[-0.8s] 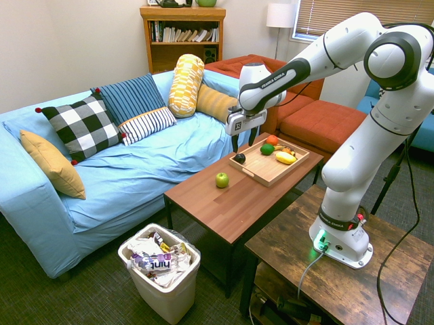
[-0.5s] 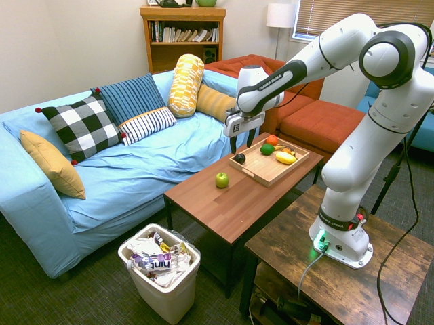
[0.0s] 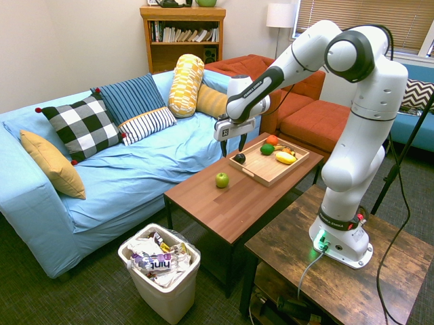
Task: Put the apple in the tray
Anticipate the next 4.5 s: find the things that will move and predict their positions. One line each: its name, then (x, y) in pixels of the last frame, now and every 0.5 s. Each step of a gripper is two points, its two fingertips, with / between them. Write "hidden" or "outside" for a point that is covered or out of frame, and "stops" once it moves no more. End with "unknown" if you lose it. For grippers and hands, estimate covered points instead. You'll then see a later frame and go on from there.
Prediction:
green apple: (222, 180) (222, 180) (222, 180) (222, 179) (232, 168) (242, 156) (257, 150) (267, 155) (268, 160) (268, 160)
robot gripper: (224, 157)/(240, 151) (217, 170)/(232, 164) (215, 181)/(230, 176) (215, 184)/(230, 179) (225, 172)/(239, 167) (235, 159)/(249, 156) (251, 153)/(264, 151) (261, 158)/(274, 157) (262, 162)/(275, 161) (262, 163)/(275, 162)

